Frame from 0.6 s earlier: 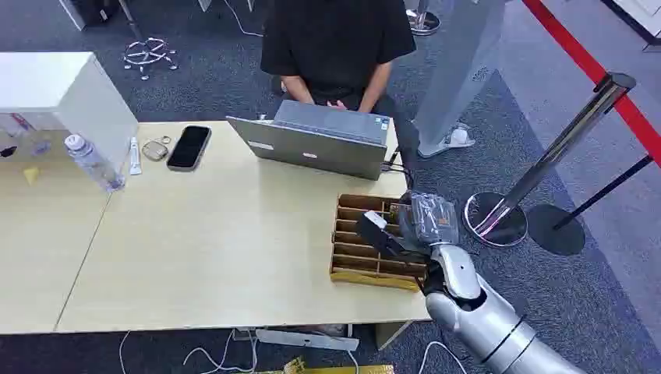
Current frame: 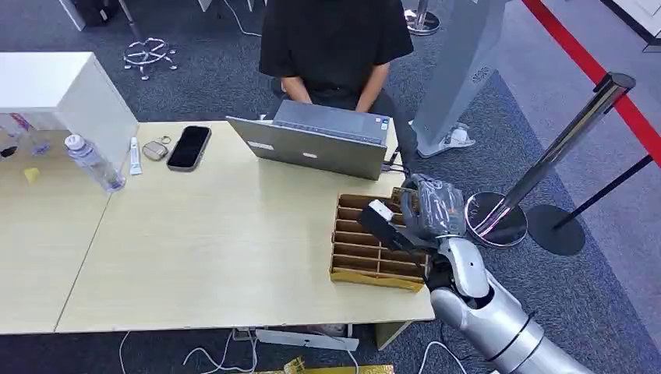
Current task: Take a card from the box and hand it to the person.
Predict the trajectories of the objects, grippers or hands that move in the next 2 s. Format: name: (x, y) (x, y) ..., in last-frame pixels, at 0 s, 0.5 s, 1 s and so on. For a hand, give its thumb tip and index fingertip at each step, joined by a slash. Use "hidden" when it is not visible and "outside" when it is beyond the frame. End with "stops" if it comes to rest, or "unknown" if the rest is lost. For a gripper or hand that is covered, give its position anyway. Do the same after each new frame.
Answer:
small yellow card: (400, 197) (405, 184) (416, 154) (440, 134) (441, 139)
robot hand: (405, 196)/(408, 184) (411, 183)/(413, 172) (422, 154)/(427, 144) (447, 135)/(451, 126) (447, 140)/(451, 132)

